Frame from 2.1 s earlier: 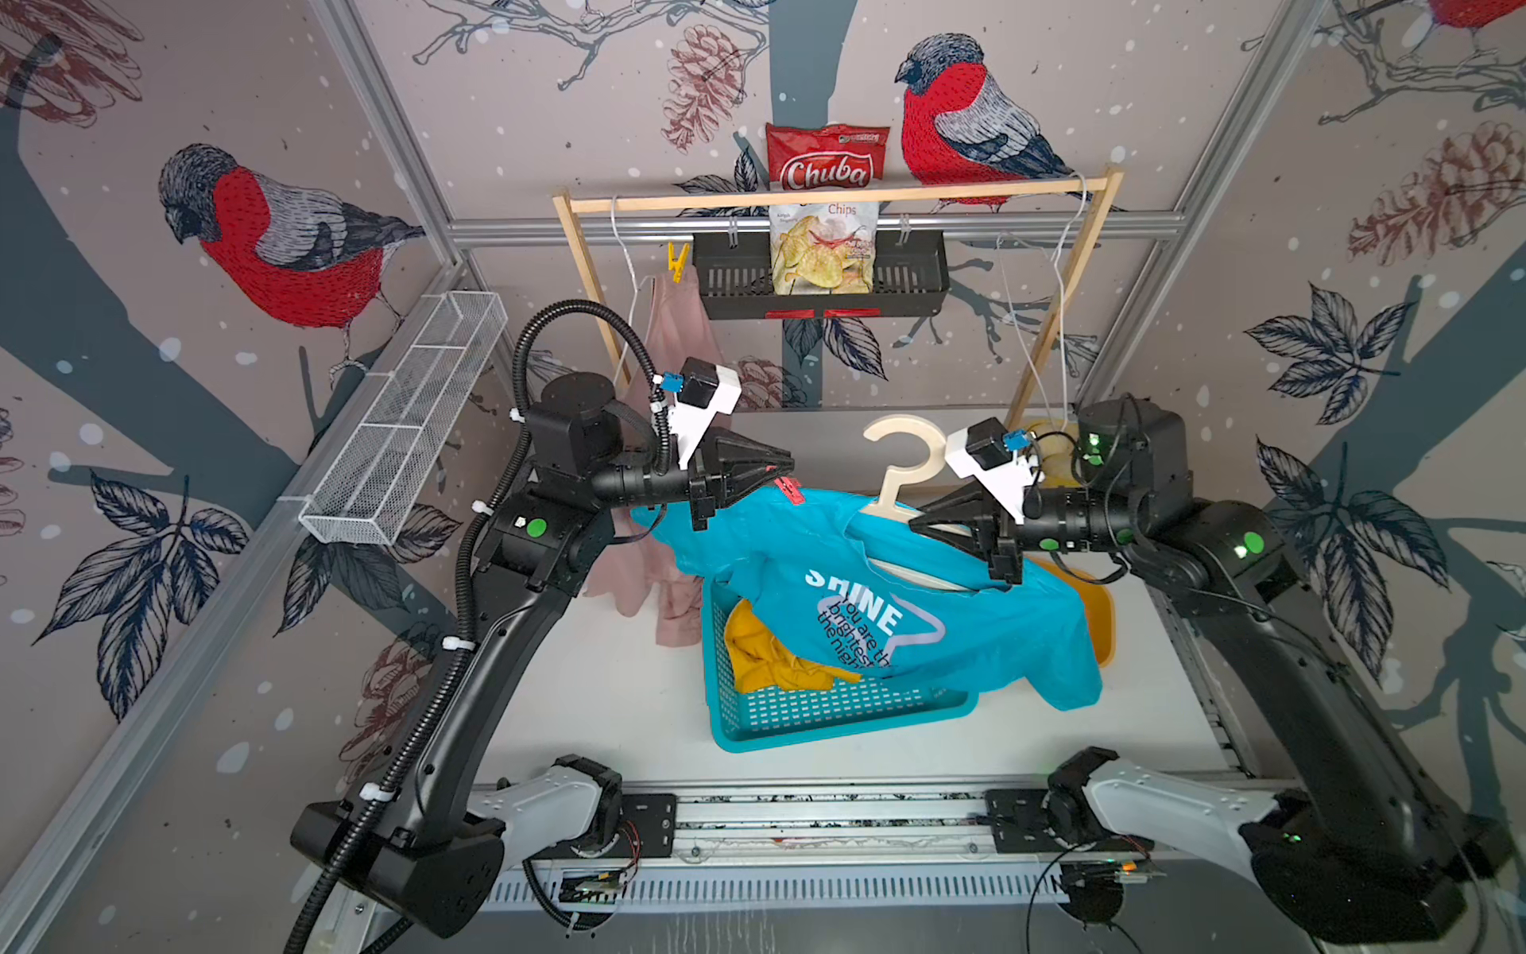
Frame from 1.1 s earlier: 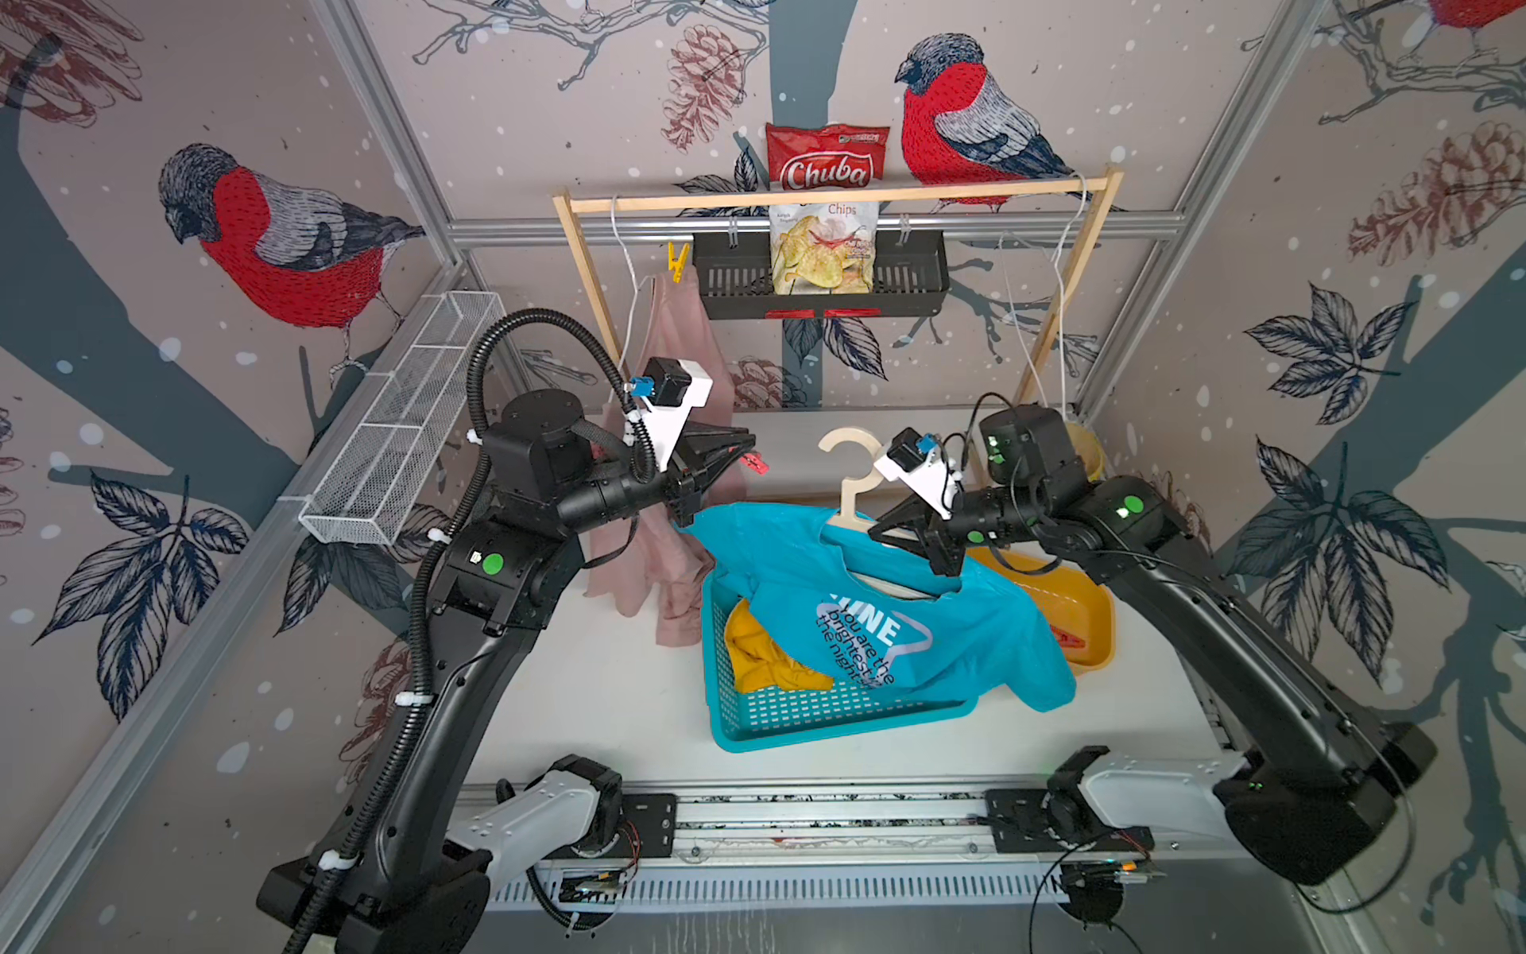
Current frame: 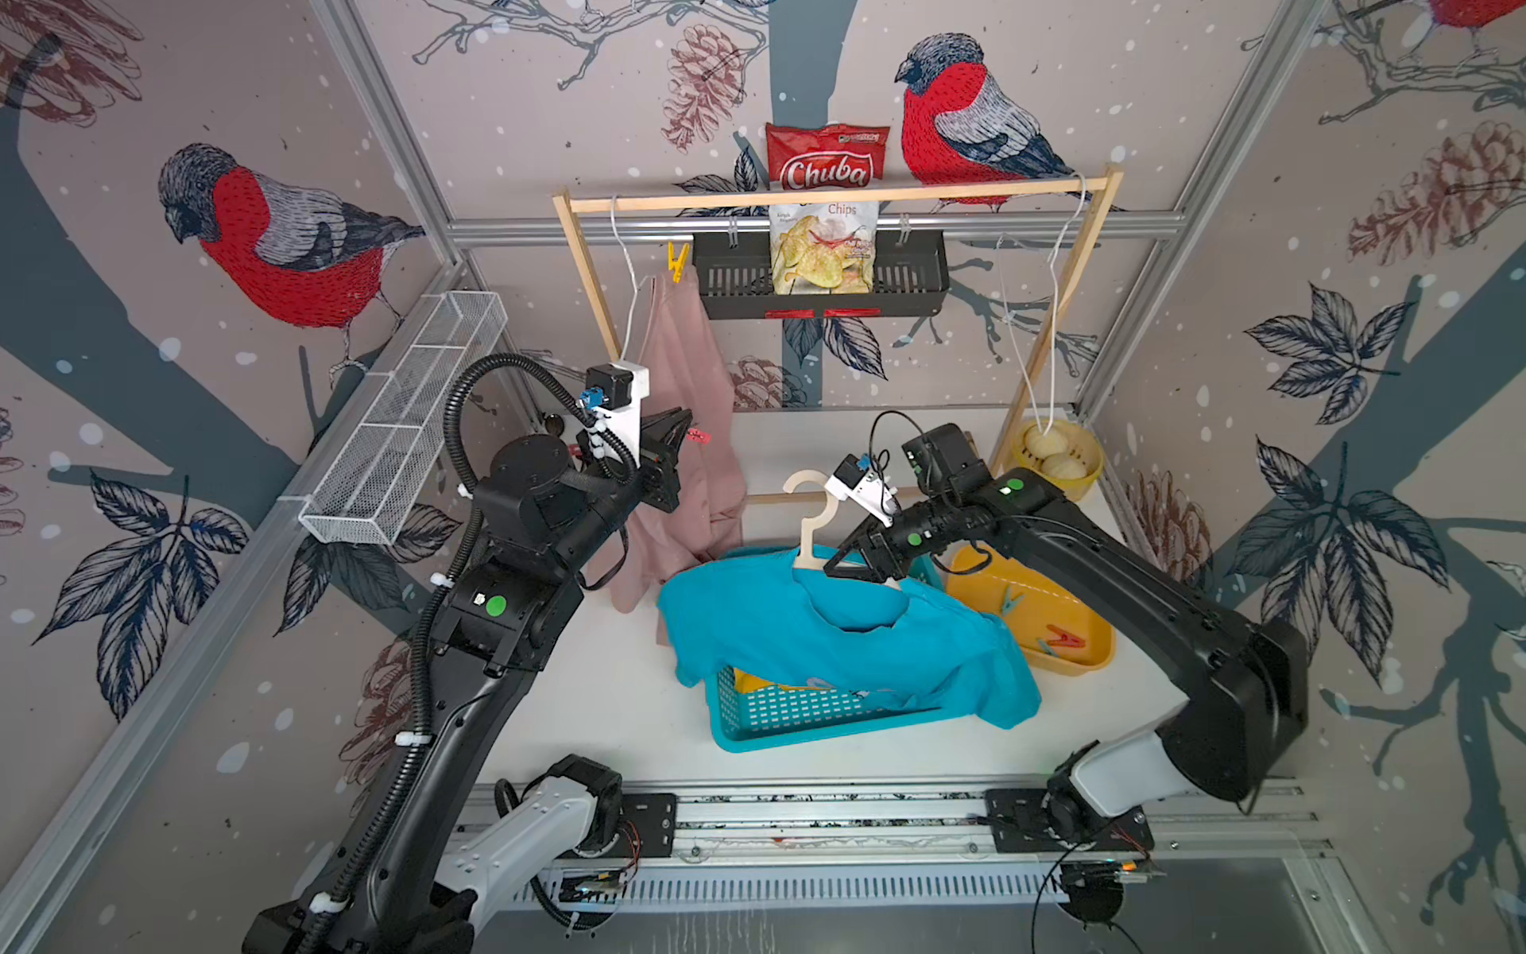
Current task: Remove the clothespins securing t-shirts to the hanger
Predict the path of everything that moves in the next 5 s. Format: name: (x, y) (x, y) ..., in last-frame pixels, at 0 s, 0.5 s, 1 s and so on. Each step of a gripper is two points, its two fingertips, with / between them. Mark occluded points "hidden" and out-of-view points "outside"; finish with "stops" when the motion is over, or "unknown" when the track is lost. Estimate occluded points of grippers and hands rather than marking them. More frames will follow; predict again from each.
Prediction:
red clothespin: (694, 436) (763, 476) (778, 483) (784, 487) (797, 488) (840, 485) (983, 513) (1019, 580) hidden hidden hidden
robot's left gripper: (683, 412)/(686, 413) (760, 457)/(762, 457) (767, 462)/(770, 462) (783, 469)/(785, 469) (789, 470)/(792, 470) (766, 463)/(806, 469) (766, 473)/(802, 477) (790, 484)/(822, 491) (820, 509)/(842, 516) (823, 539)/(846, 548) (837, 530)/(839, 531)
robot's right gripper: (826, 573)/(834, 559) (850, 535)/(884, 508) (816, 529)/(855, 495) (782, 505)/(792, 493) (784, 516)/(789, 510) (823, 505)/(829, 500) (978, 545)/(986, 546) (1009, 553)/(1043, 568) (943, 552)/(975, 559) (931, 546)/(964, 551) (929, 539)/(962, 543)

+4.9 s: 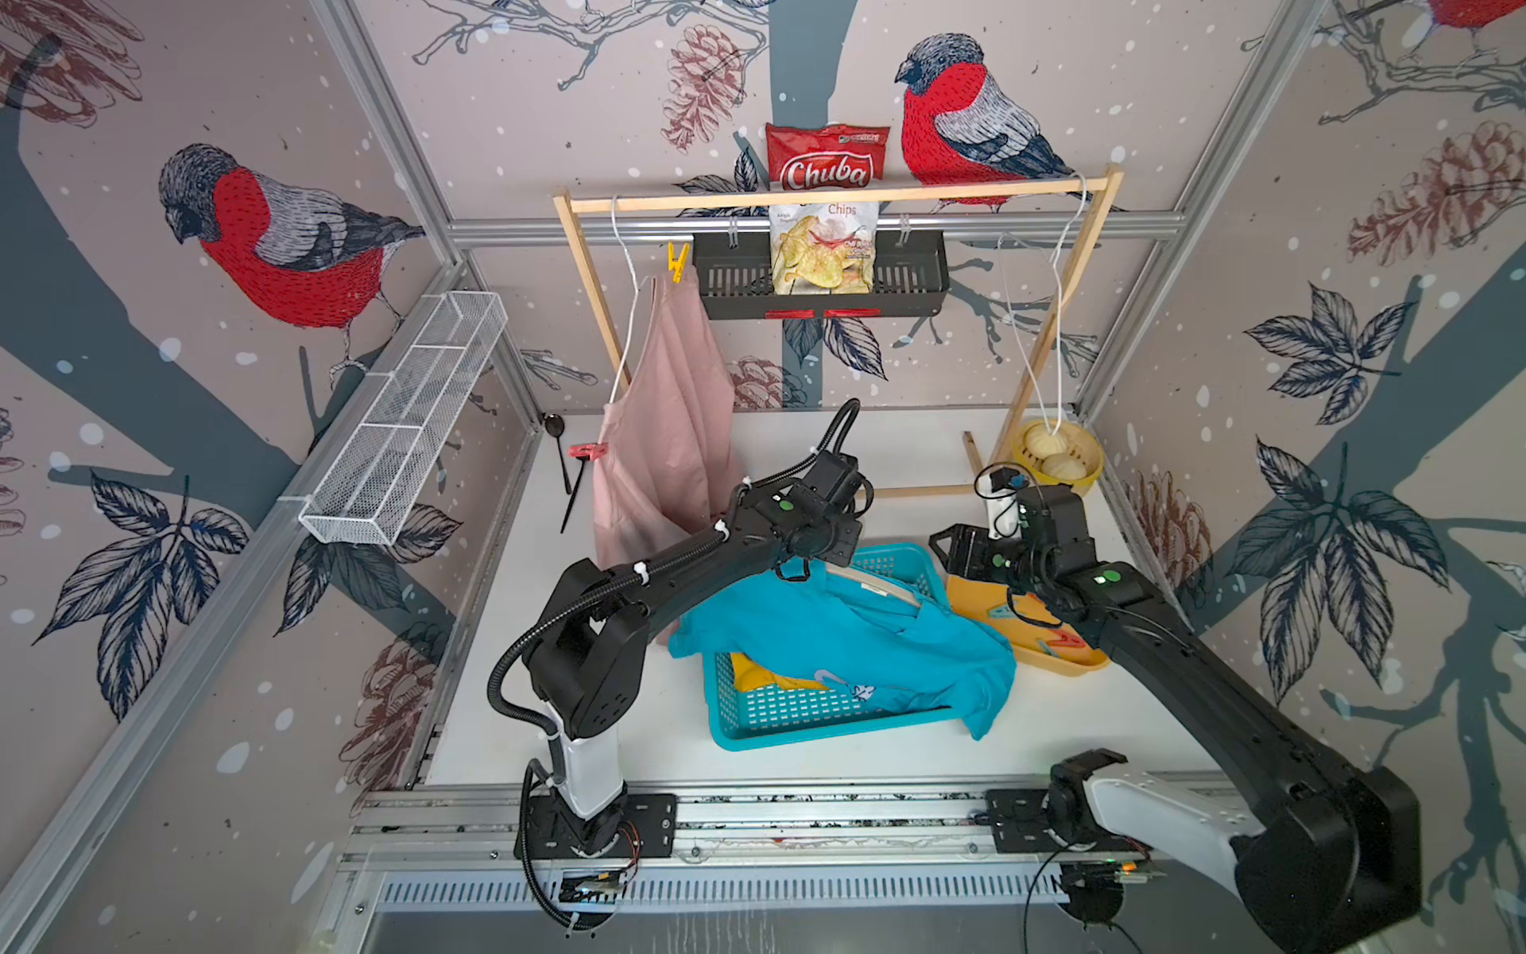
cream plastic hanger: (825, 580) (825, 575) (823, 569) (821, 559) (825, 542) (825, 534) (825, 534) (833, 539) (837, 558) stops
robot's left gripper: (836, 536)/(838, 536) (837, 510)/(841, 511) (814, 518)/(821, 520) (788, 501)/(804, 505) (787, 487)/(819, 497) (814, 493)/(842, 510) (831, 497)/(833, 498) (826, 492)/(828, 493) (818, 481)/(836, 490) (840, 502)/(864, 514) (834, 516)/(857, 528)
robot's right gripper: (930, 541)/(963, 546) (886, 552)/(915, 544) (861, 590)/(887, 568) (870, 589)/(876, 581) (867, 563)/(873, 553) (863, 566)/(869, 555) (870, 562)/(877, 551) (874, 544)/(905, 512) (946, 500)/(988, 497) (913, 510)/(946, 521) (867, 505)/(894, 519)

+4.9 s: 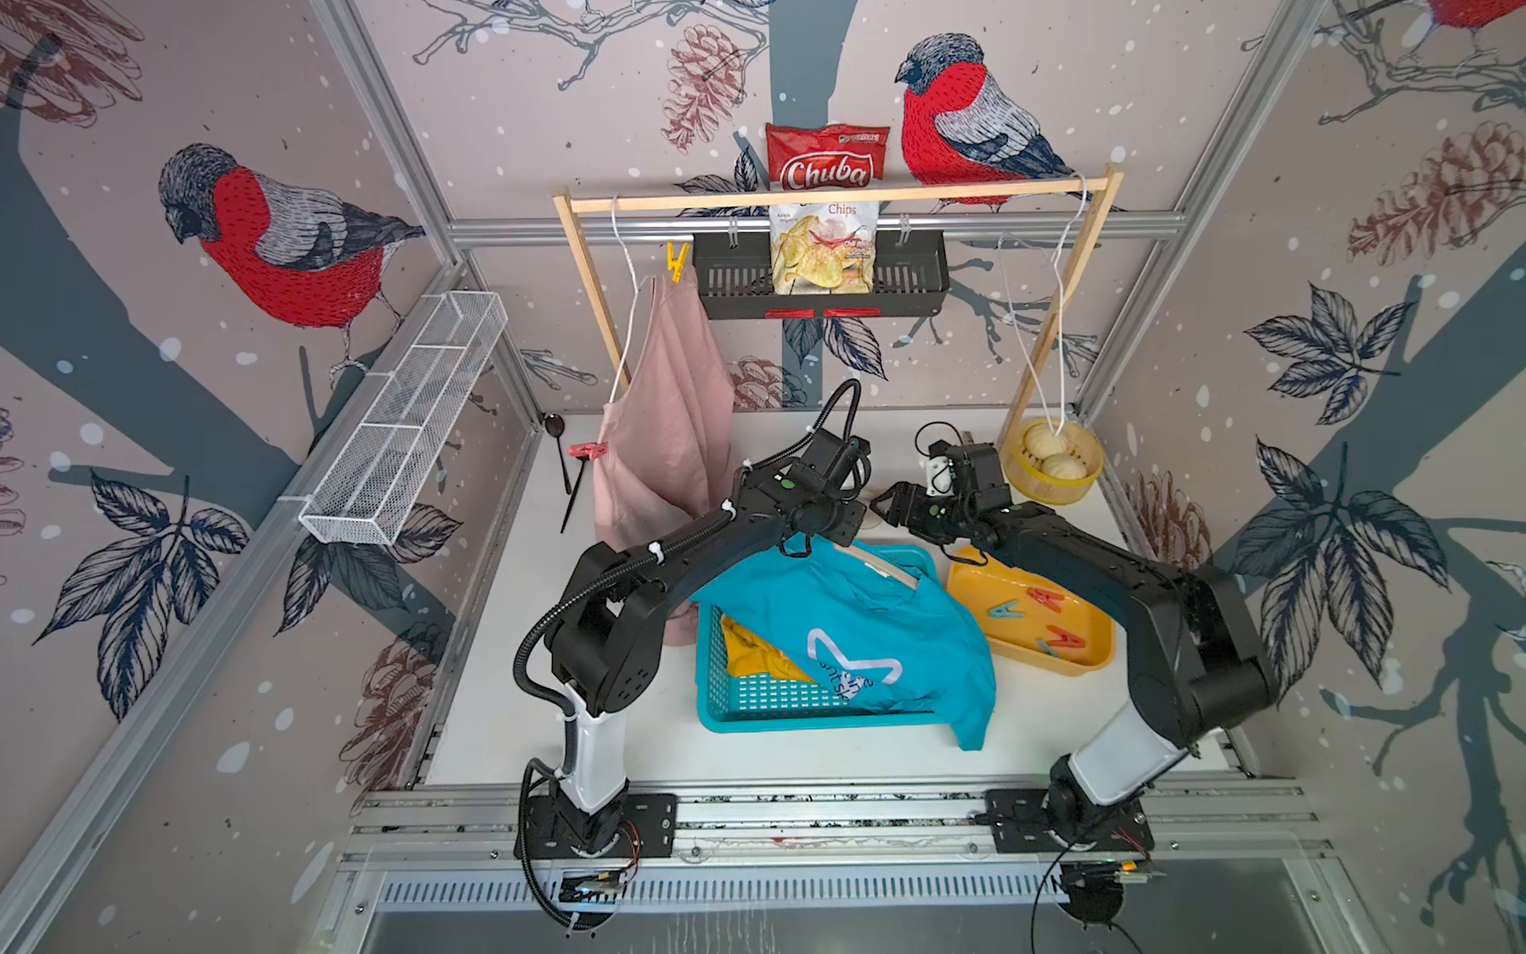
turquoise printed t-shirt: (858, 627) (858, 627) (863, 625) (881, 627) (882, 634) (880, 624) (851, 571) (772, 543) (753, 540) stops
cream plastic hanger: (837, 558) (837, 558) (832, 549) (834, 531) (831, 531) (822, 524) (761, 469) (684, 460) (663, 454) (645, 453) (646, 454)
robot's left gripper: (836, 511)/(860, 523) (831, 522)/(856, 535) (817, 498)/(846, 513) (814, 493)/(844, 510) (839, 490)/(855, 501) (839, 494)/(847, 499) (776, 418)/(786, 423) (688, 407)/(700, 410) (666, 404)/(679, 406) (648, 403)/(661, 405) (644, 409)/(657, 411)
robot's right gripper: (872, 505)/(900, 517) (865, 504)/(872, 509) (859, 478)/(862, 478) (867, 461)/(871, 460) (849, 465)/(854, 463) (839, 471)/(862, 457) (884, 484)/(929, 435) (875, 537)/(920, 479) (861, 548)/(897, 502) (879, 530)/(884, 524) (928, 498)/(931, 496)

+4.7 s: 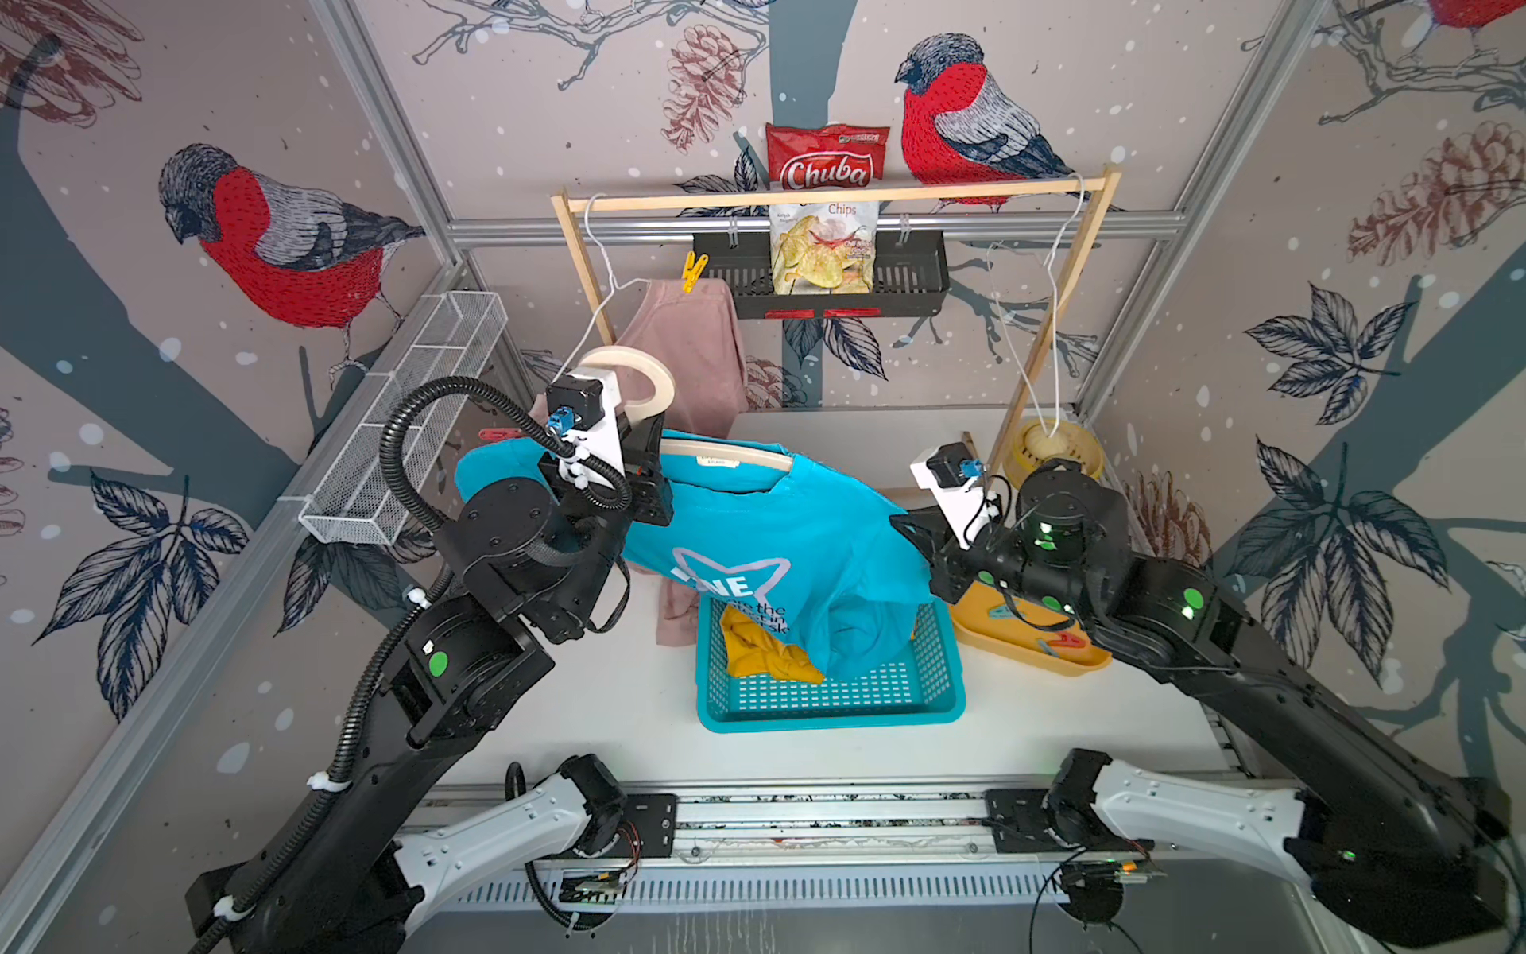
turquoise printed t-shirt: (739, 537) (744, 538) (749, 539) (753, 541) (765, 560) (778, 557) (791, 547) (799, 537) (806, 532) (823, 503) (825, 508)
cream plastic hanger: (641, 453) (649, 454) (659, 455) (676, 449) (743, 466) (789, 483) (822, 496) (832, 496) (851, 498) (889, 475) (901, 484)
robot's left gripper: (643, 407)/(656, 409) (650, 410)/(663, 412) (643, 405)/(656, 407) (663, 395)/(675, 397) (733, 397)/(746, 401) (838, 434)/(848, 442) (862, 444)/(872, 451) (864, 458)/(873, 466) (889, 474)/(897, 484) (852, 435)/(895, 485) (672, 386)/(730, 407)
robot's right gripper: (893, 519)/(894, 517) (940, 496)/(942, 495) (932, 512)/(934, 511) (925, 530)/(927, 529) (946, 496)/(1000, 478) (956, 483)/(997, 449) (872, 524)/(903, 492) (880, 521)/(883, 517) (897, 539)/(900, 534) (916, 517)/(919, 513) (932, 527)/(935, 522)

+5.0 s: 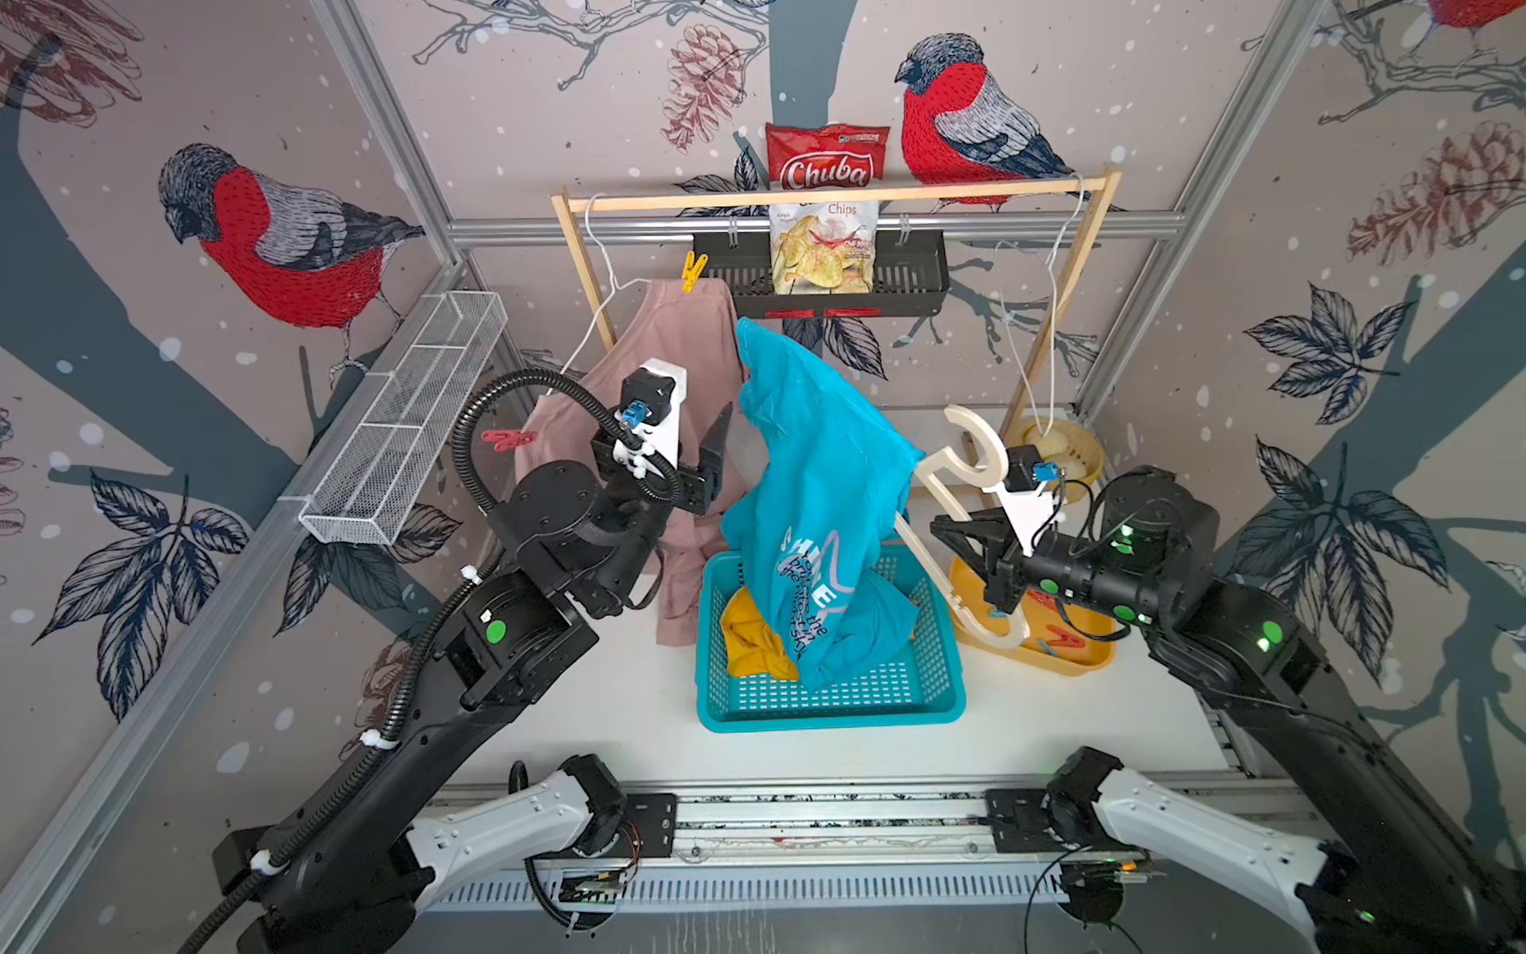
turquoise printed t-shirt: (825, 508) (819, 532) (813, 556) (811, 567) (811, 569) (810, 565) (809, 565) (808, 565) (808, 563) stops
cream plastic hanger: (901, 484) (895, 514) (889, 544) (891, 557) (895, 558) (890, 556) (894, 559) (898, 560) (902, 559) (907, 558) (921, 556)
robot's left gripper: (672, 386)/(730, 407) (665, 396)/(718, 421) (682, 413)/(726, 459) (715, 455)/(727, 470) (710, 463)/(715, 468) (692, 445)/(714, 467) (696, 443)/(712, 458) (701, 449)/(703, 452) (699, 457)/(729, 493) (706, 468)/(708, 470) (629, 410)/(632, 411)
robot's right gripper: (932, 527)/(935, 522) (924, 551)/(926, 546) (919, 578)/(921, 572) (921, 587)/(922, 582) (931, 574)/(934, 569) (920, 583)/(922, 578) (920, 589)/(922, 584) (928, 588)/(930, 582) (923, 601)/(924, 596) (939, 588)/(941, 583) (943, 584)/(945, 579)

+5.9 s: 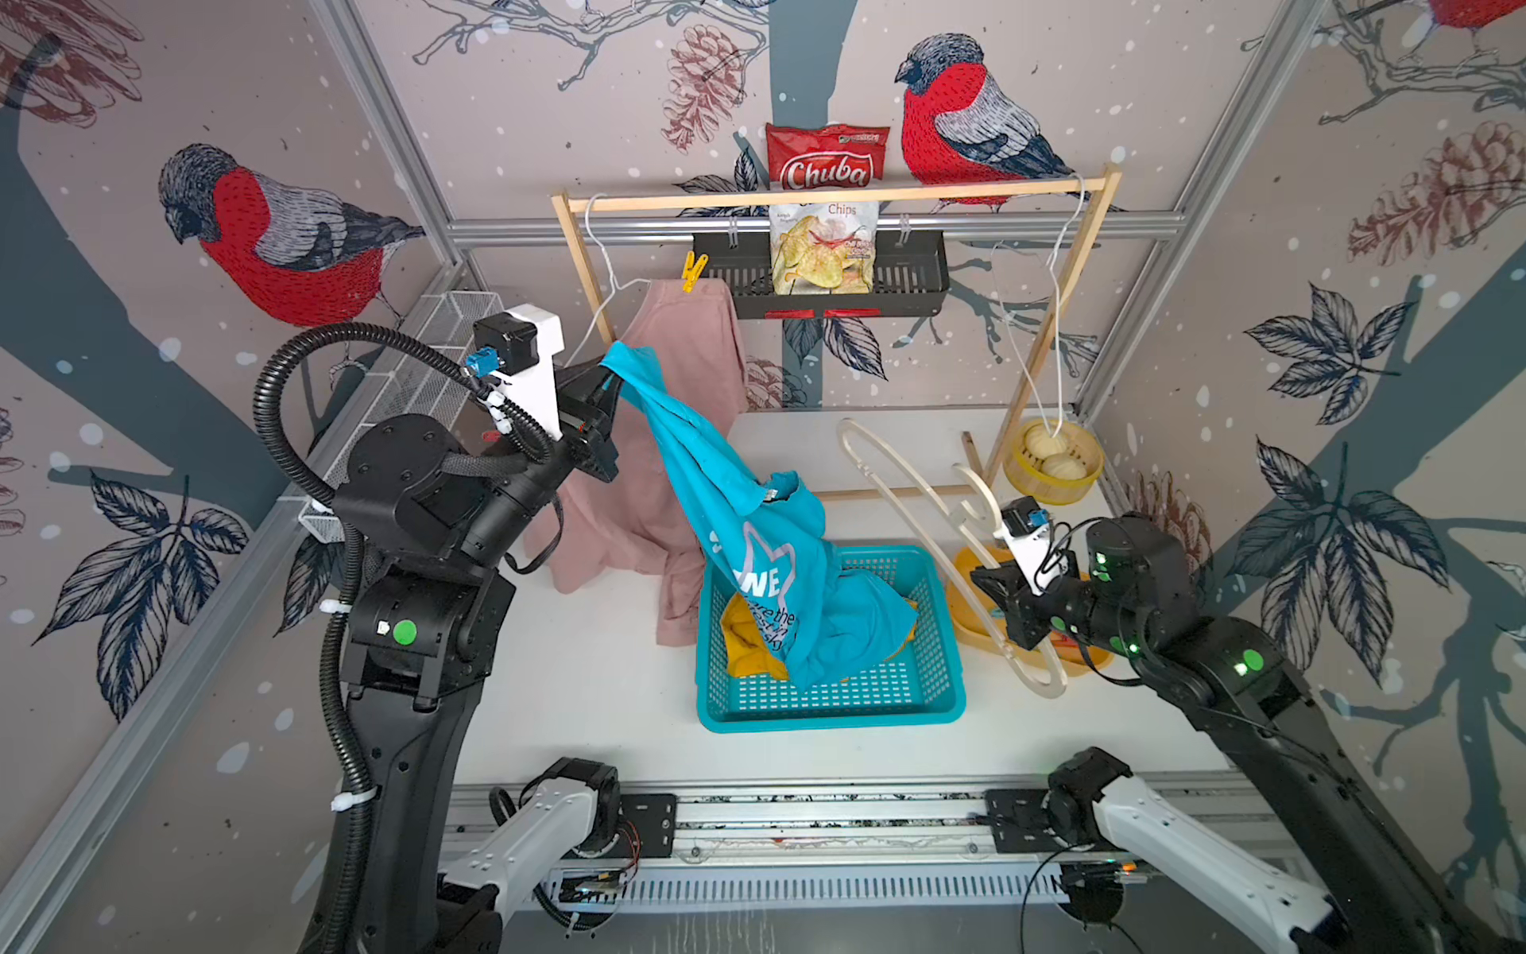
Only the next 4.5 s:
turquoise printed t-shirt: (770, 544) (792, 556) (815, 580) (827, 613) stops
cream plastic hanger: (958, 551) (963, 539) (963, 522) (975, 503) (958, 498) (920, 516) (870, 539) (842, 536) (826, 516) (772, 496)
robot's left gripper: (621, 353)/(624, 354) (693, 368)/(696, 370) (811, 417)/(813, 419) (850, 525)/(852, 527) (822, 501)/(849, 528) (807, 488)/(833, 512) (844, 453)/(875, 495) (874, 479)/(882, 492) (842, 456)/(848, 463) (770, 436)/(777, 442)
robot's right gripper: (972, 576)/(976, 573) (974, 560)/(978, 557) (973, 546)/(977, 543) (979, 521)/(983, 519) (968, 515)/(972, 513) (941, 525)/(945, 523) (889, 557)/(892, 555) (867, 557)/(870, 554) (891, 540)/(925, 510) (905, 536)/(940, 505)

